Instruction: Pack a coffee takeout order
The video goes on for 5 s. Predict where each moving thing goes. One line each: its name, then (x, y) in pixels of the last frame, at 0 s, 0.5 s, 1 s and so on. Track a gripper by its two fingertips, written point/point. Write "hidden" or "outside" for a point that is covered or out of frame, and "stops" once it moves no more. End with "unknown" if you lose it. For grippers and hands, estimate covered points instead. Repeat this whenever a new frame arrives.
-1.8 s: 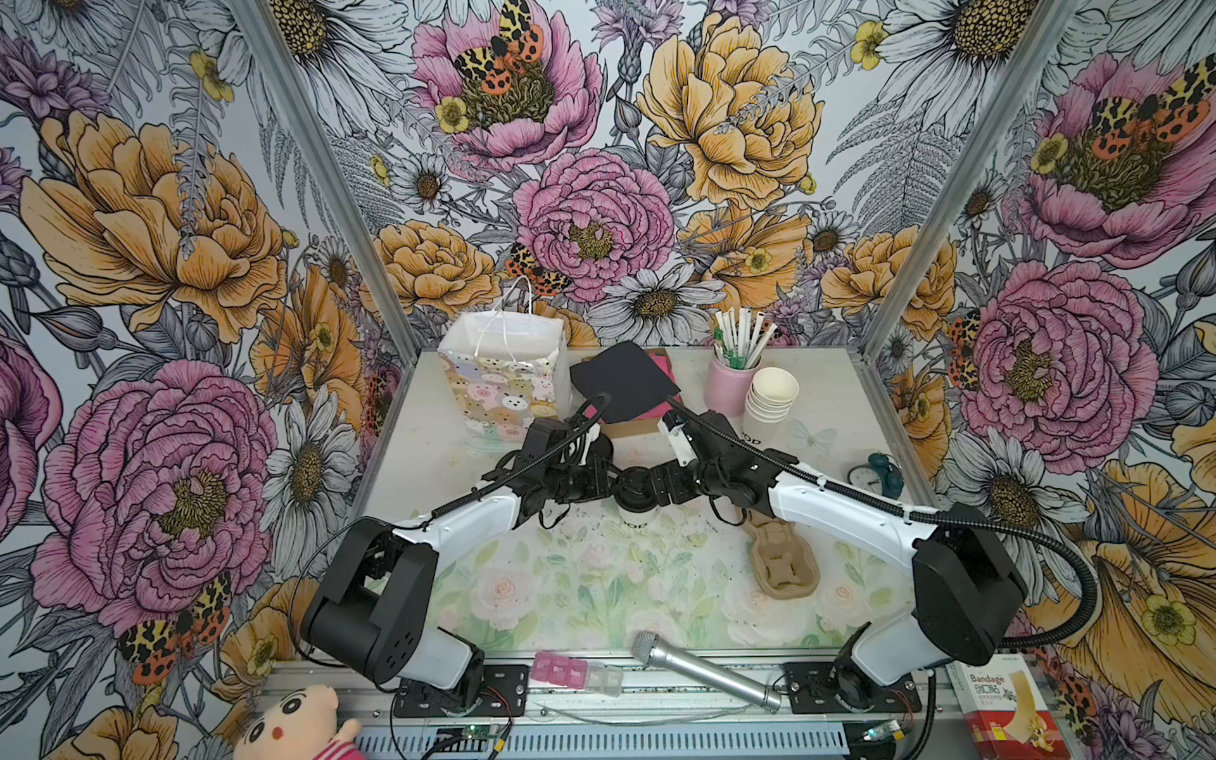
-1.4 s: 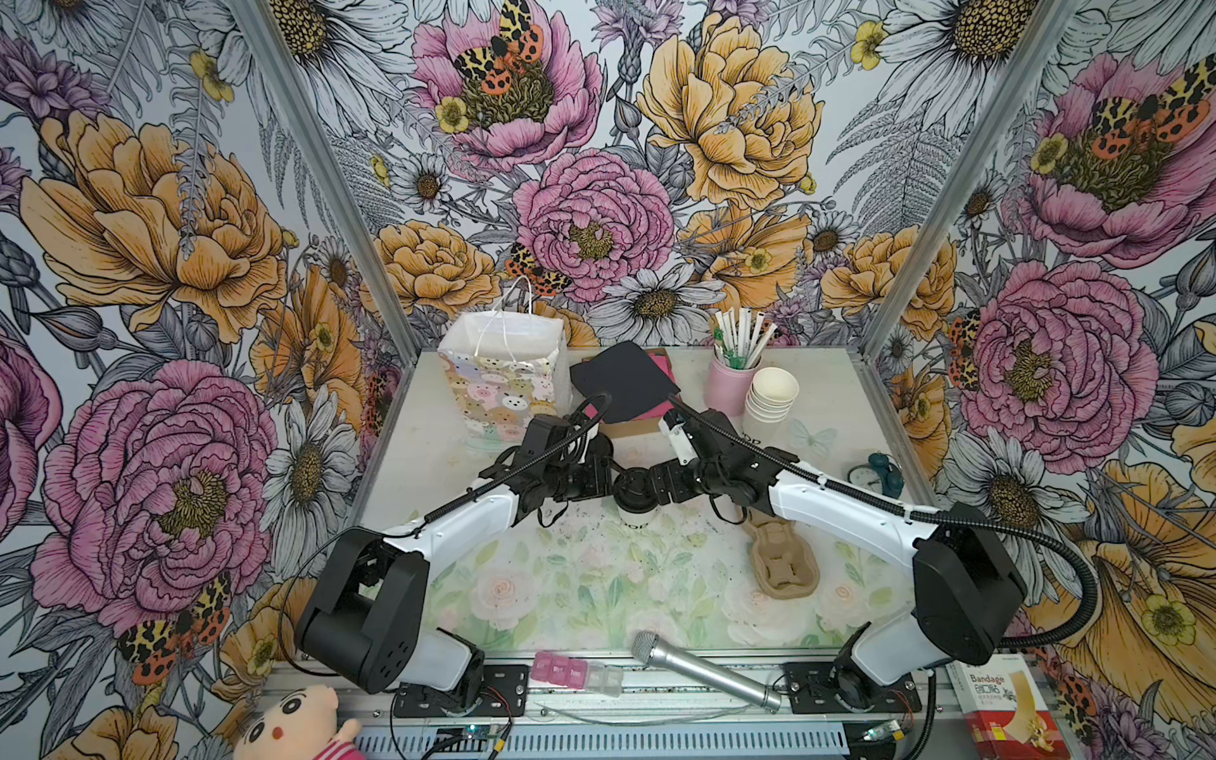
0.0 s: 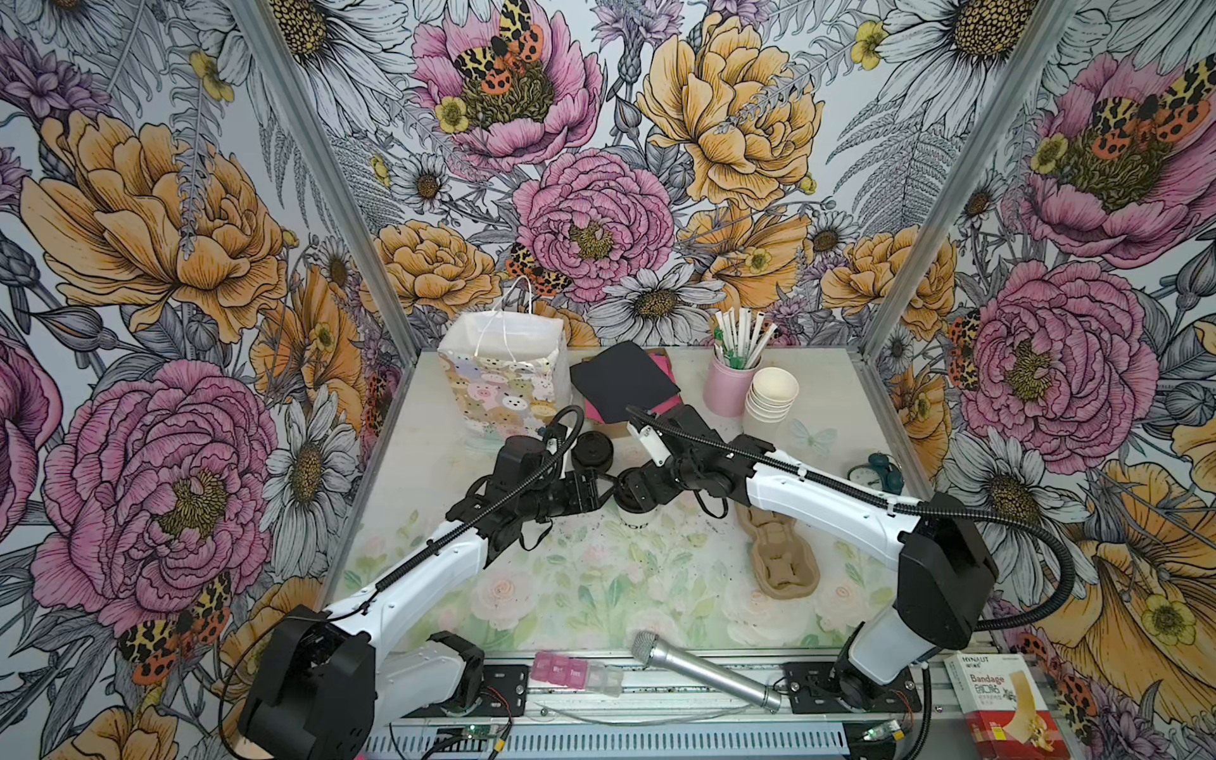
left gripper: (608, 503)/(608, 479) (627, 505)/(623, 484) (626, 503)/(623, 482) (625, 501)/(623, 480) (625, 500)/(623, 479) (622, 495)/(623, 473) (610, 488)/(611, 465) (594, 480)/(589, 457) (585, 476)/(577, 455) stops
right gripper: (633, 500)/(625, 481) (638, 488)/(633, 471) (641, 487)/(635, 470) (643, 485)/(637, 468) (645, 484)/(640, 467) (644, 487)/(638, 469) (640, 497)/(633, 478) (637, 510)/(628, 491) (637, 520)/(626, 497) (638, 535)/(621, 502) (648, 528)/(630, 495)

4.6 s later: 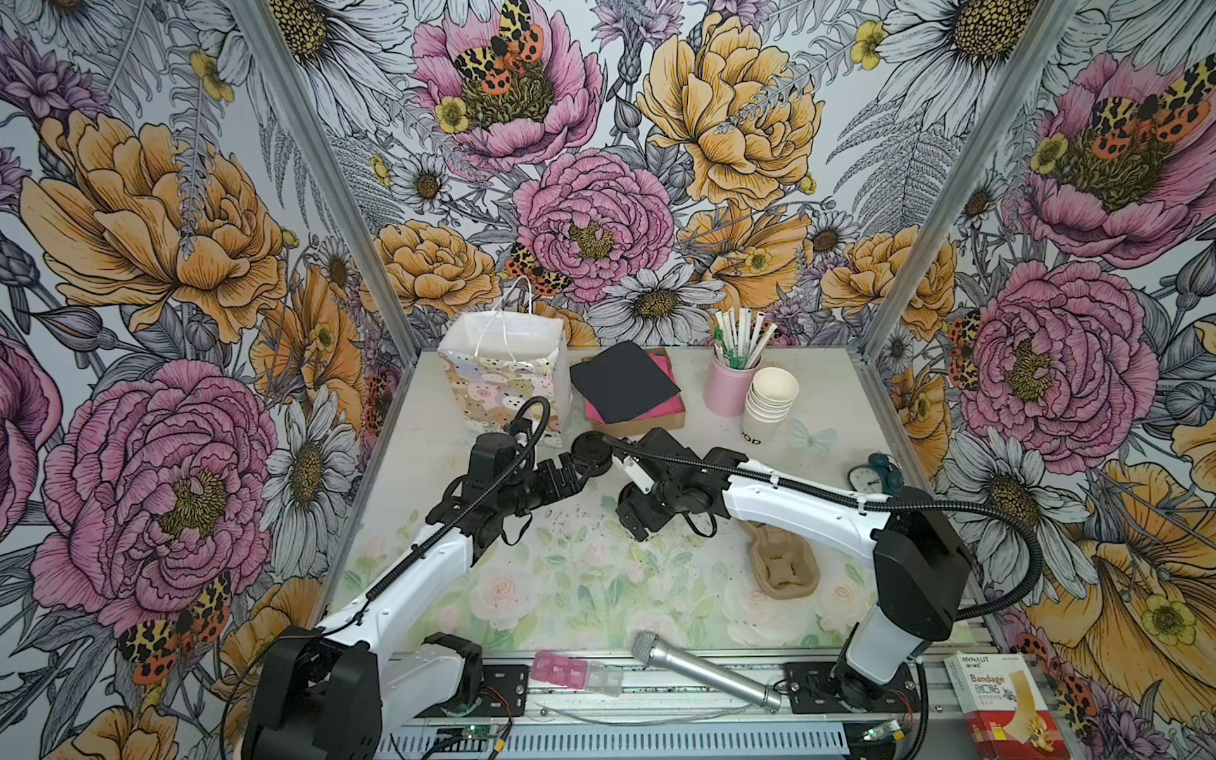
white coffee cup with black lid: (640, 513) (651, 505) (683, 480) (705, 463) stops
left gripper: (585, 484)/(576, 462) (585, 486)/(576, 463) (583, 484)/(575, 462) (580, 483)/(573, 462) (578, 483)/(571, 462) (554, 453)/(548, 434) (516, 404)/(511, 387) (477, 356)/(475, 340) (479, 353)/(482, 339) (490, 361)/(498, 348) (492, 361)/(497, 352)
right gripper: (638, 538)/(619, 503) (651, 525)/(633, 493) (679, 497)/(666, 465) (698, 478)/(687, 448) (704, 465)/(695, 437) (711, 457)/(703, 430) (717, 456)/(709, 427) (723, 454)/(715, 424) (726, 458)/(718, 427) stops

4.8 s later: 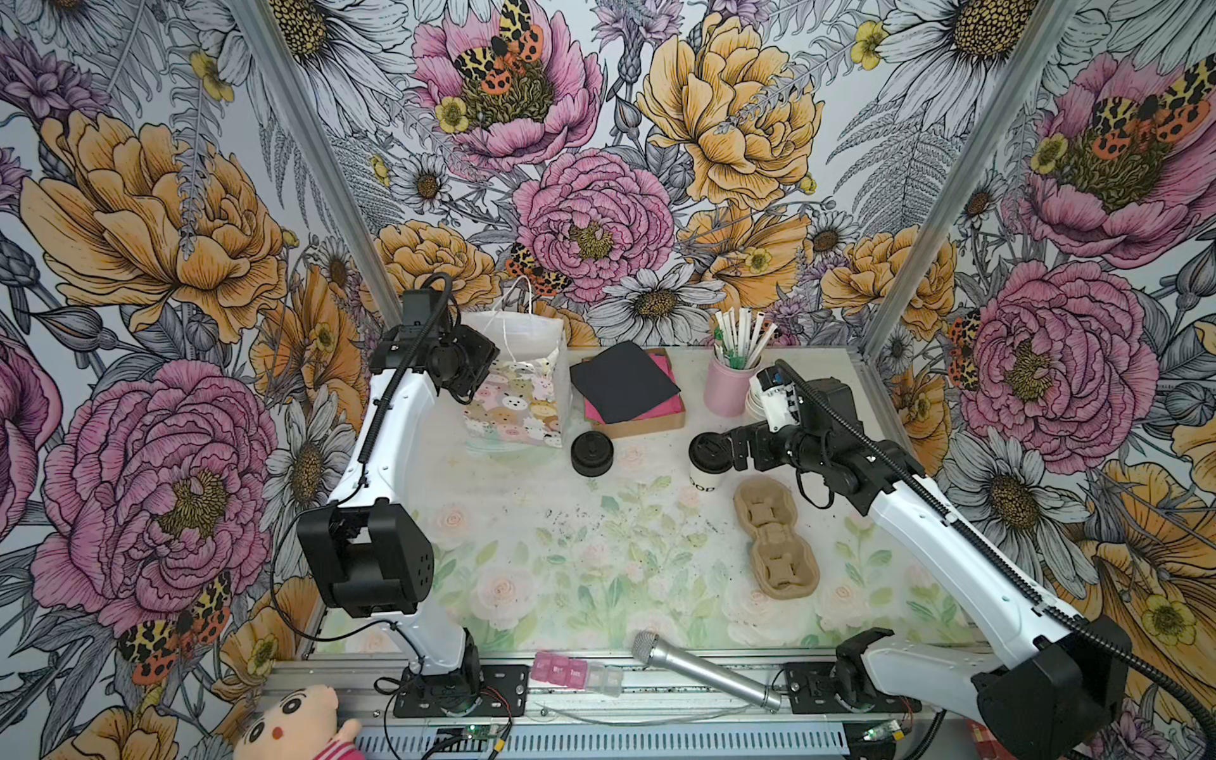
patterned white paper bag: (507, 378) (517, 373) (515, 378) (517, 350) (572, 420) (588, 460) (594, 475) stops
stack of black cup lids: (593, 454) (593, 454) (593, 454) (593, 454) hidden hidden hidden (611, 442) stops
left gripper: (492, 359)/(498, 350) (492, 365)/(496, 358) (481, 365)/(484, 357) (477, 361)/(481, 353) (524, 429)/(526, 422) (537, 465)/(538, 457) (542, 475)/(542, 468) stops
right gripper: (728, 464)/(720, 433) (729, 467)/(722, 433) (730, 467)/(722, 433) (741, 471)/(728, 435) (758, 494)/(743, 456) (764, 508)/(753, 475) (766, 522)/(757, 492) (766, 533)/(758, 506) (766, 535)/(758, 514) stops

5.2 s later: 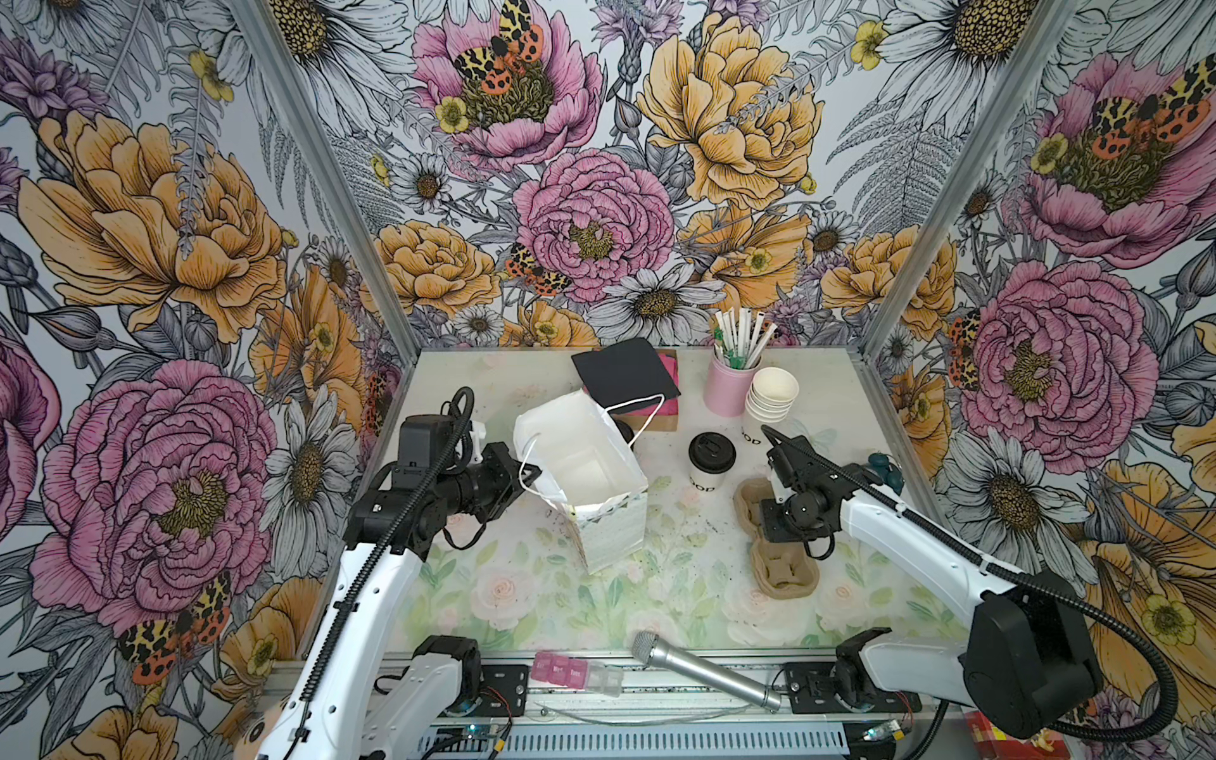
patterned white paper bag: (585, 477) (585, 479) (585, 479) (584, 479) (580, 470) (576, 446) stops
brown cardboard cup carrier: (775, 536) (783, 519) (794, 478) (774, 431) (710, 402) (647, 398) (605, 404) (588, 416) (588, 433) (590, 443) (590, 452)
right gripper: (766, 532)/(762, 521) (774, 517)/(771, 506) (785, 482)/(782, 470) (765, 438)/(761, 427) (702, 412)/(698, 401) (643, 408)/(639, 399) (600, 416)/(596, 406) (584, 427)/(581, 418) (582, 444)/(580, 434) (584, 452)/(583, 443) (583, 460)/(581, 450)

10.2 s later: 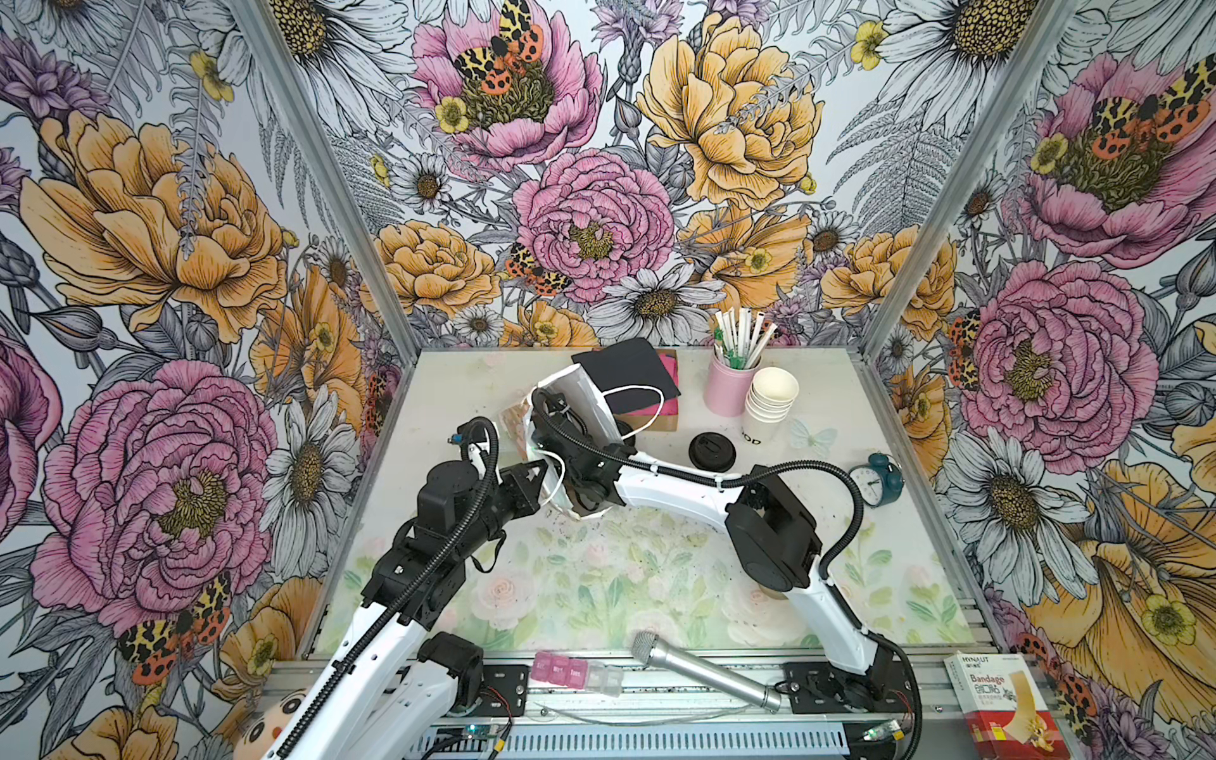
patterned white paper bag: (574, 445) (574, 445) (576, 445) (577, 445) (576, 450) (572, 457) (570, 456) (568, 453) (553, 464) (554, 480) (555, 483)
brown cardboard cup carrier: (580, 464) (580, 464) (580, 464) (581, 464) (583, 469) (580, 474) (574, 467) (577, 464) (549, 500) (552, 511) (555, 511)
left gripper: (547, 469)/(547, 462) (547, 469)/(547, 462) (547, 473)/(547, 465) (547, 476)/(547, 469) (545, 481)/(545, 473) (540, 482)/(540, 475) (540, 481)/(540, 473) (535, 476)/(535, 468) (517, 472)/(517, 464) (514, 486)/(514, 479) (517, 492)/(517, 484)
right gripper: (568, 469)/(566, 458) (568, 469)/(566, 454) (569, 469)/(566, 452) (570, 469)/(566, 451) (570, 473)/(564, 452) (567, 476)/(561, 454) (553, 475)/(545, 446) (580, 458)/(563, 415) (645, 433)/(633, 387) (700, 435)/(691, 397) (714, 452)/(705, 420)

